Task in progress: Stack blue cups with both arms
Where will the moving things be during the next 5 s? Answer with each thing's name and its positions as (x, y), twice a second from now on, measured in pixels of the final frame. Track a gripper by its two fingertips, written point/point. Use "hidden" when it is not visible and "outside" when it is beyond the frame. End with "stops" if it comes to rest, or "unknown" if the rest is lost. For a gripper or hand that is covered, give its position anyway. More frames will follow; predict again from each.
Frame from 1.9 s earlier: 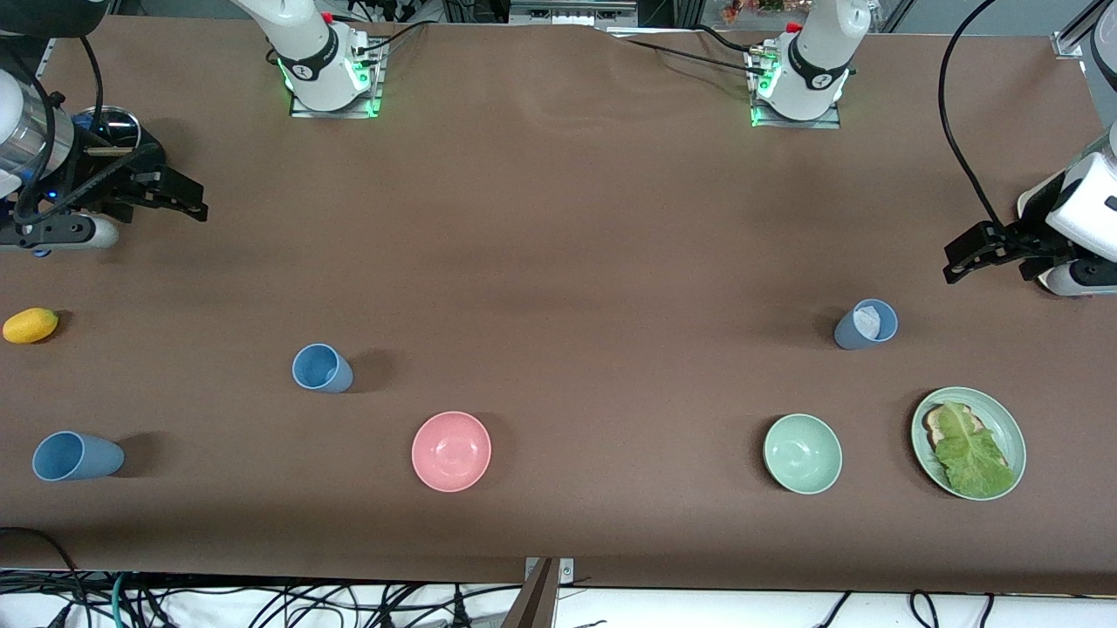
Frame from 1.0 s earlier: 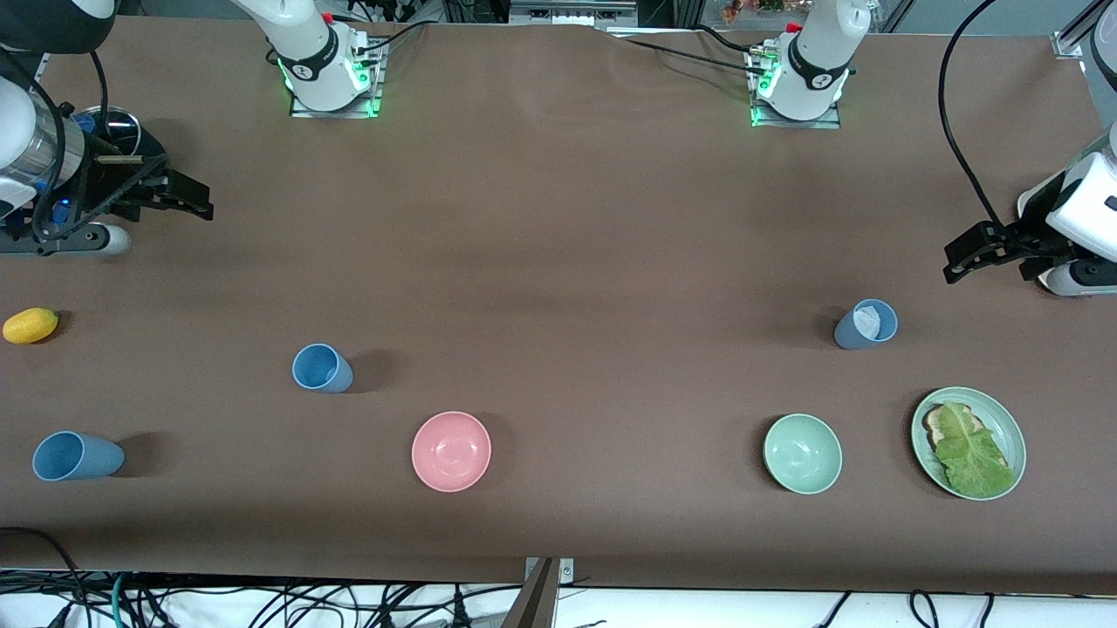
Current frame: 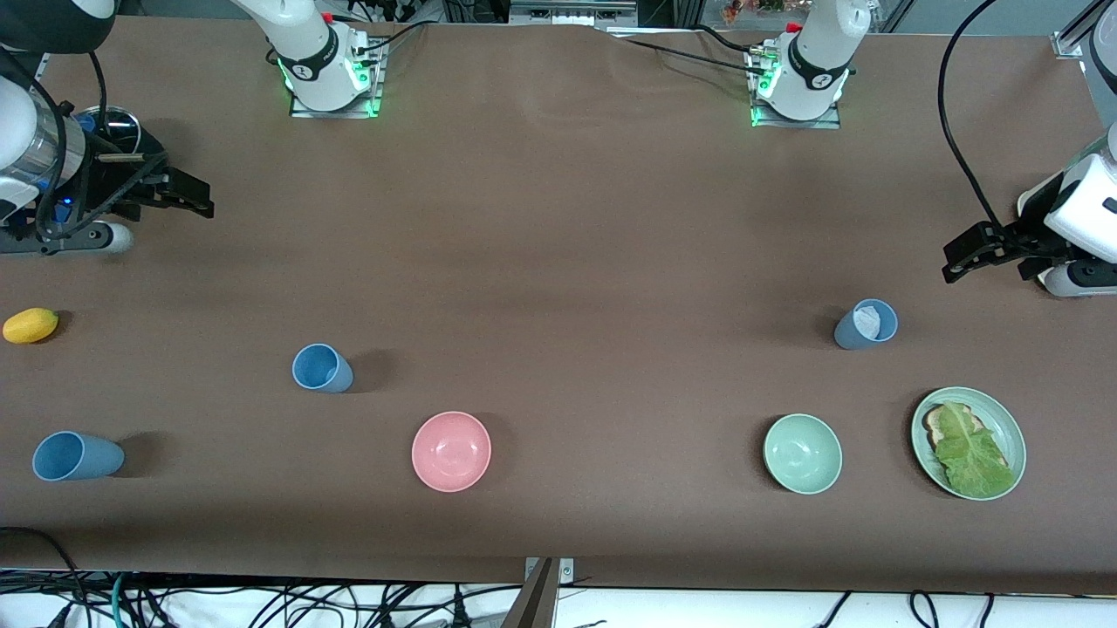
robot's left gripper: (948, 275)/(1018, 273) (947, 275)/(1017, 273) (946, 281)/(1014, 277) (944, 296)/(1003, 287) (915, 314)/(967, 305) (887, 305)/(934, 297) (877, 301)/(924, 294) (881, 304)/(913, 299) (885, 314)/(919, 309) (866, 317)/(899, 312) (874, 317)/(882, 315)
robot's right gripper: (141, 215)/(208, 212) (141, 215)/(208, 212) (141, 215)/(208, 211) (141, 215)/(208, 212) (172, 260)/(234, 255) (226, 339)/(281, 335) (251, 362)/(302, 359) (263, 365)/(309, 362) (277, 364)/(305, 363) (294, 363)/(301, 362) (297, 363)/(300, 363)

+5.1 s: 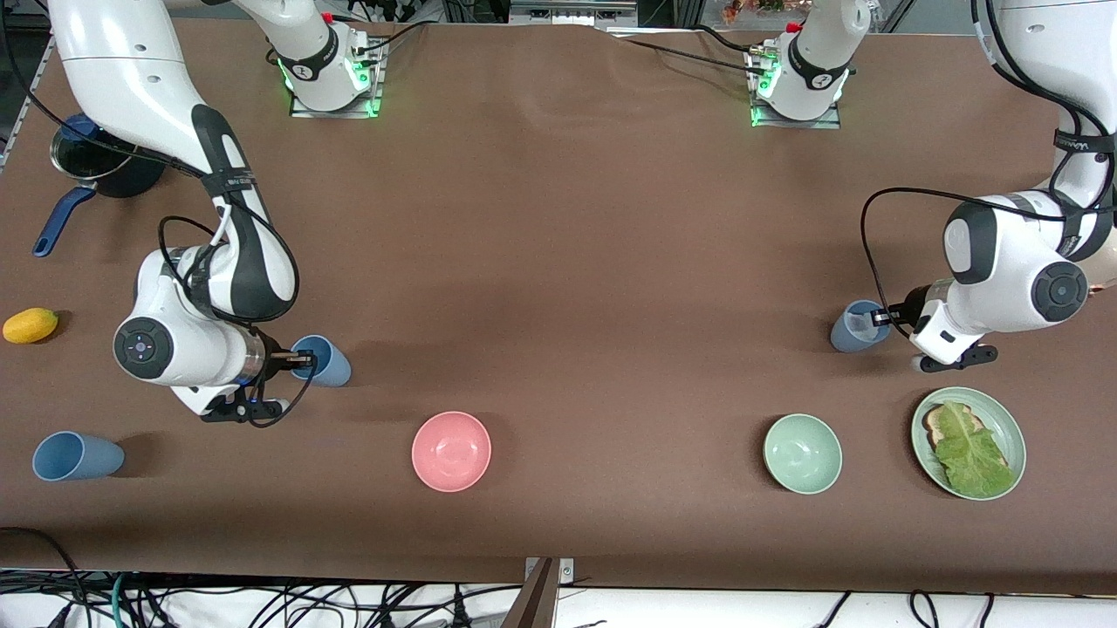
blue cup: (319, 361) (317, 364) (311, 359) (316, 345) (345, 323) (383, 305) (461, 305) (538, 304) (615, 298) stops
blue cup with pale interior: (860, 326) (802, 337) (702, 327) (637, 312) (628, 315) stops
robot's left gripper: (875, 318)/(879, 317) (832, 329)/(833, 328) (707, 313)/(707, 313) (623, 291)/(623, 290) (622, 315)/(636, 303) (629, 335)/(666, 303) (692, 349)/(733, 319) (820, 373)/(867, 348) (908, 368)/(960, 354) (941, 342)/(998, 333) (971, 312)/(1033, 308)
robot's right gripper: (297, 364)/(300, 363) (294, 367)/(297, 367) (291, 362)/(294, 362) (261, 336)/(265, 336) (270, 311)/(274, 311) (363, 306)/(367, 306) (447, 300)/(451, 301) (516, 297)/(520, 299) (593, 283)/(597, 285) (598, 288)/(601, 290) (600, 290)/(603, 292)

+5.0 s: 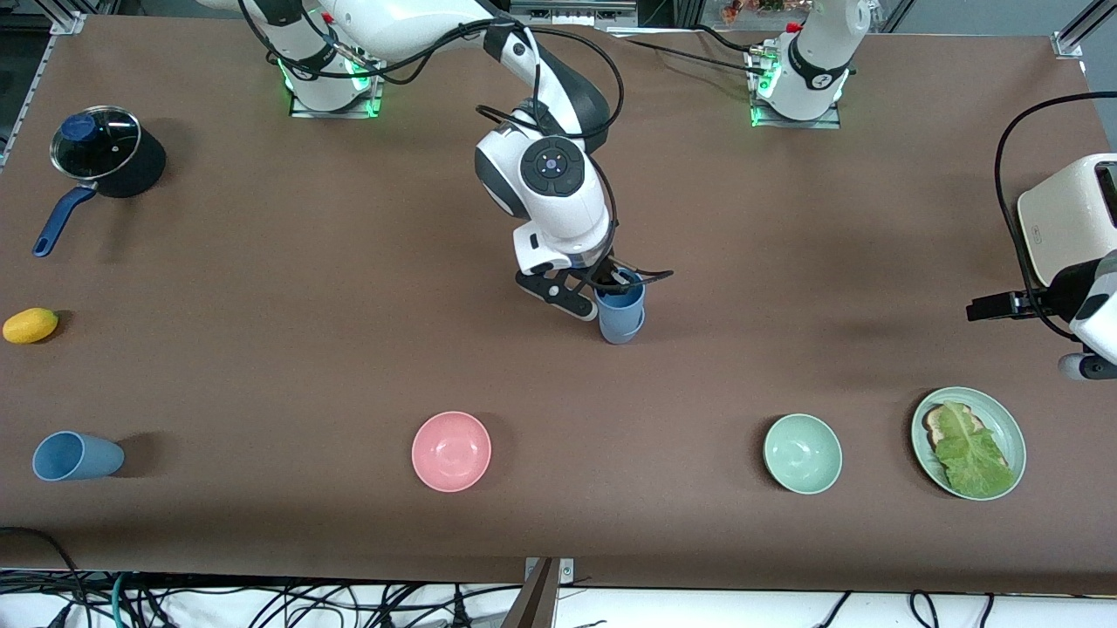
robot's left gripper: (971, 313)/(1033, 309) (961, 302)/(1025, 300) (957, 294)/(1026, 296) (940, 248)/(1010, 252) (936, 238)/(1007, 243) (949, 264)/(1021, 268) (957, 269)/(1029, 271) stops
robot's right gripper: (600, 290)/(603, 292) (603, 288)/(606, 289) (602, 289)/(605, 290) (594, 286)/(611, 294) (563, 288)/(594, 300) (439, 288)/(485, 296) (310, 256)/(376, 258) (186, 191)/(252, 194) (183, 193)/(249, 197) (163, 197)/(229, 201) (146, 192)/(212, 196)

